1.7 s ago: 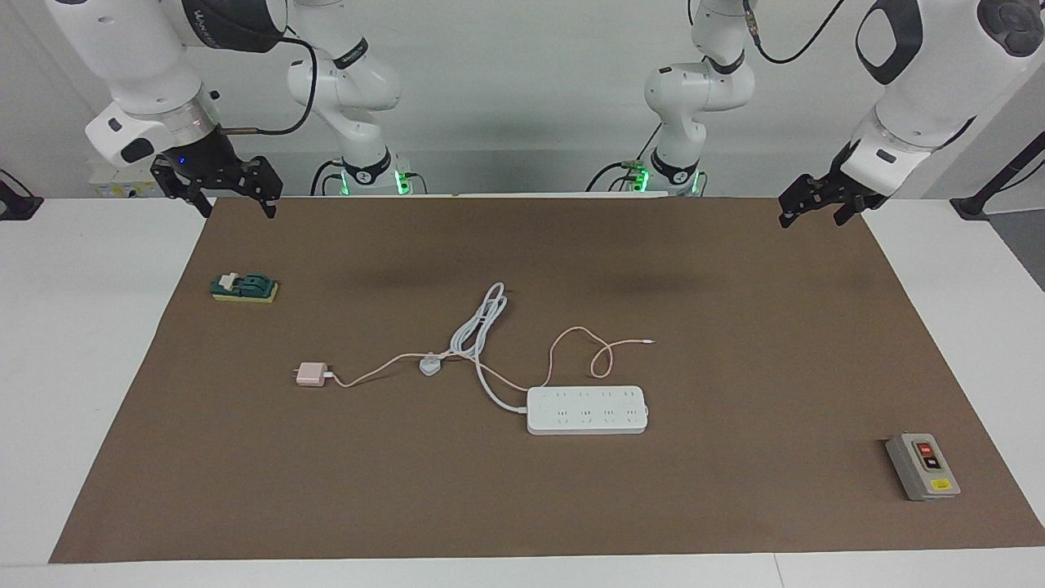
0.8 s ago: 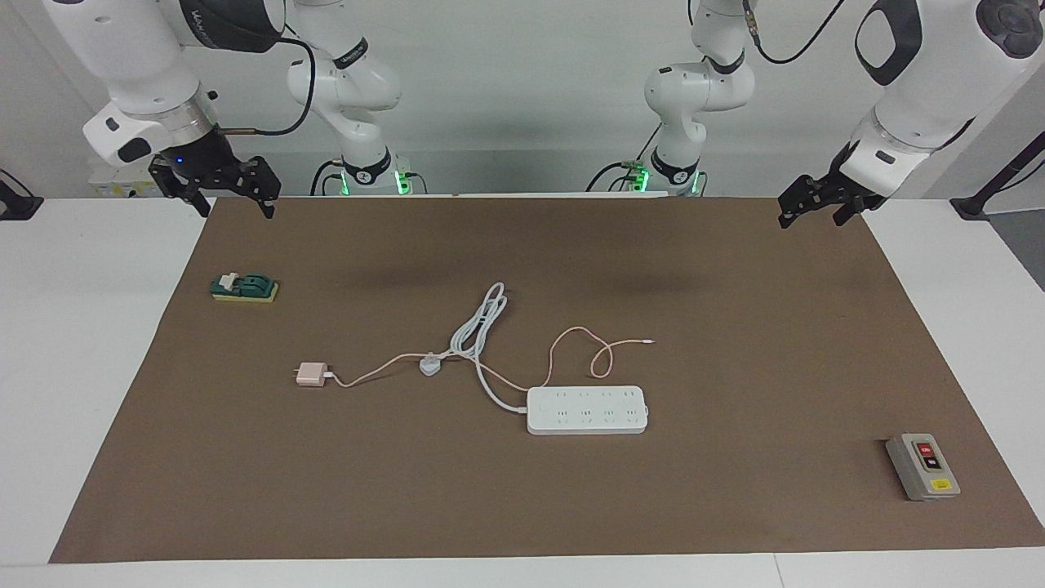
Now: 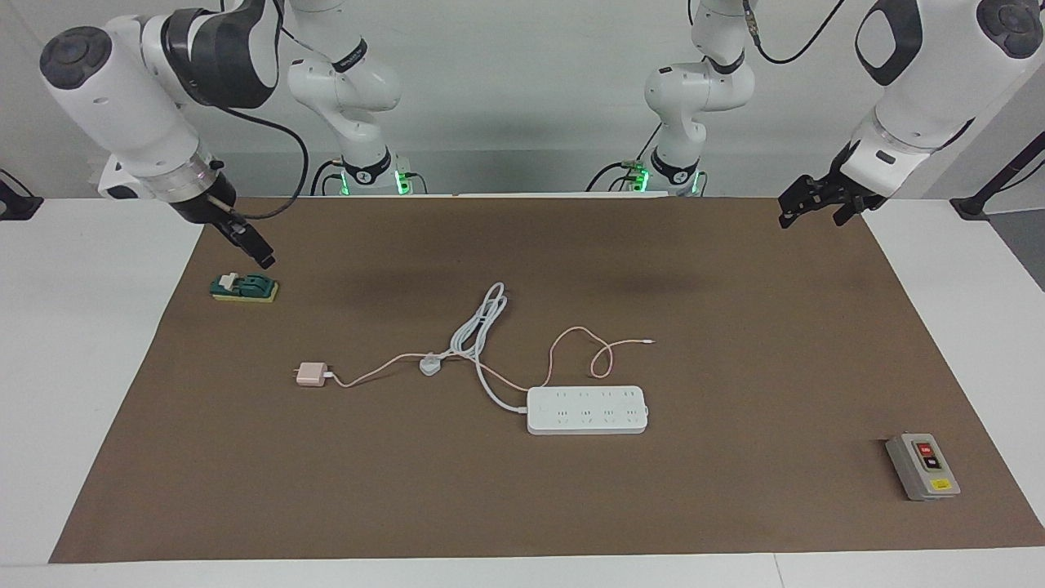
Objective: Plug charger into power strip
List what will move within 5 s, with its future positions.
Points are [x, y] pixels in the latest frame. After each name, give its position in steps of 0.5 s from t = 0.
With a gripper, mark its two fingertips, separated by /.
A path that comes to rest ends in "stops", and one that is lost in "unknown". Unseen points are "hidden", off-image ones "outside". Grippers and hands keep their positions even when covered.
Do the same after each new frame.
pink charger: [310, 374] [310, 374] [310, 374] [310, 374] [310, 374] [310, 374] [314, 377] [337, 371] [385, 338] [466, 311] [542, 286]
robot's left gripper: [786, 222]/[836, 219] [787, 236]/[837, 232] [765, 260]/[814, 259] [730, 275]/[778, 278] [718, 273]/[766, 278] [706, 270]/[751, 277] [682, 258]/[718, 271] [697, 230]/[716, 249] [697, 248]/[705, 272] [626, 254]/[625, 281] [607, 263]/[605, 294]
robot's right gripper: [234, 235]/[268, 263] [255, 278]/[265, 315] [279, 307]/[275, 348] [304, 342]/[298, 384] [308, 354]/[303, 393] [310, 359]/[304, 398] [318, 372]/[314, 393] [336, 369]/[334, 390] [387, 329]/[387, 352] [478, 296]/[481, 319] [536, 280]/[540, 303]

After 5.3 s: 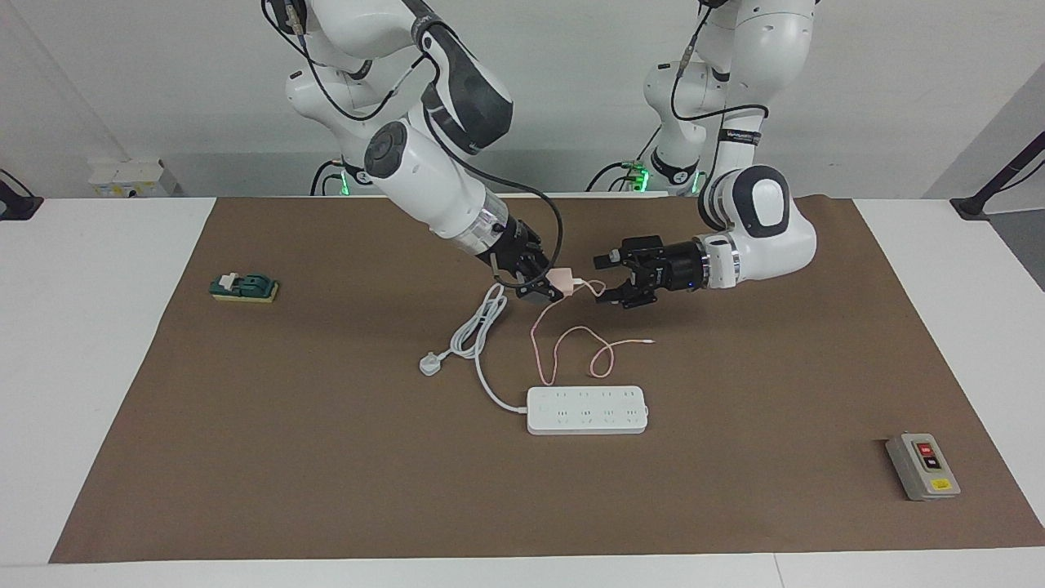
pink charger: [560, 281] [575, 279] [575, 279] [575, 280] [575, 281] [579, 284] [598, 290] [634, 300] [653, 304] [647, 308] [644, 332]
robot's left gripper: [598, 265]/[599, 298] [587, 261]/[587, 294] [577, 258]/[578, 291] [567, 265]/[568, 285] [566, 269]/[567, 281] [568, 269]/[568, 281] [591, 278]/[592, 290] [625, 291]/[629, 303] [649, 294]/[659, 307] [644, 299]/[655, 313] [651, 328]/[658, 342]
robot's right gripper: [552, 275]/[557, 297] [567, 272]/[572, 294] [567, 273]/[572, 294] [566, 273]/[572, 295] [566, 274]/[571, 296] [563, 269]/[568, 301] [549, 270]/[553, 313] [474, 289]/[475, 334] [406, 300]/[414, 340] [332, 292]/[358, 321] [268, 278]/[318, 291]

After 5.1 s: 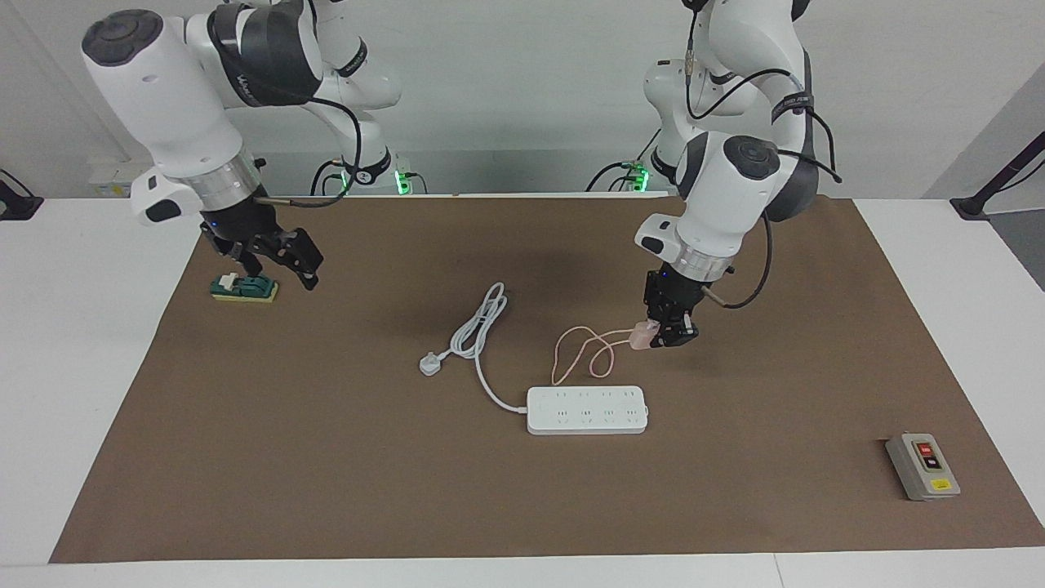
pink charger: [643, 335] [646, 361] [641, 379] [640, 386] [638, 387] [635, 385] stops
robot's left gripper: [650, 332]/[657, 346] [657, 360]/[660, 374] [650, 381]/[654, 395] [650, 384]/[653, 398] [649, 384]/[652, 398] [644, 383]/[647, 397] stops
robot's right gripper: [257, 272]/[309, 283] [212, 225]/[274, 226] [230, 214]/[288, 216] [226, 196]/[285, 198] stops

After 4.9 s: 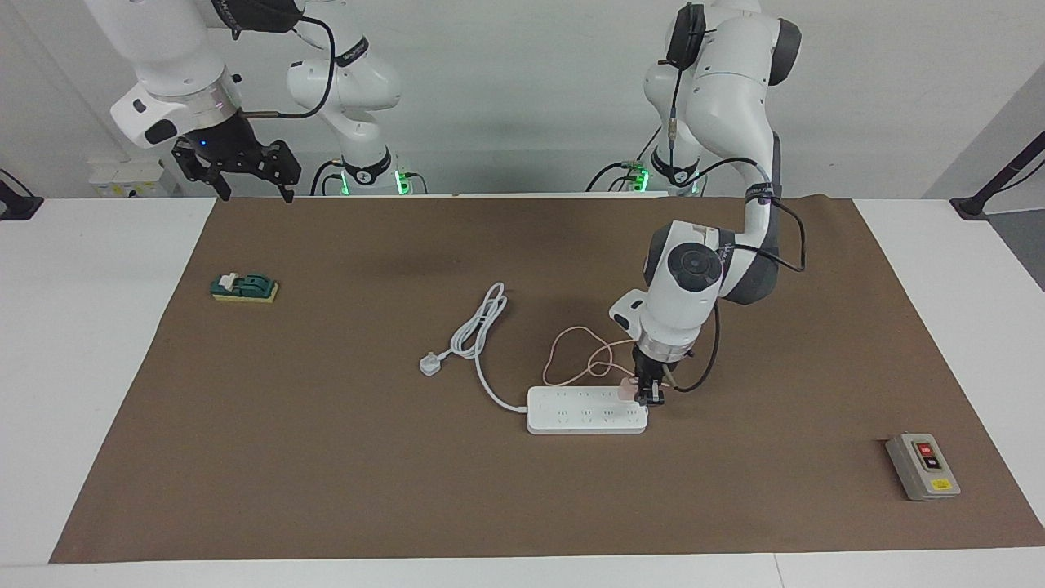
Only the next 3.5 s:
robot's left gripper: [639, 385]/[641, 399] [639, 384]/[641, 400] [641, 378]/[648, 411] [628, 345]/[646, 389] [677, 272]/[713, 313] [748, 236]/[801, 258] [786, 241]/[842, 237] [779, 238]/[833, 232]

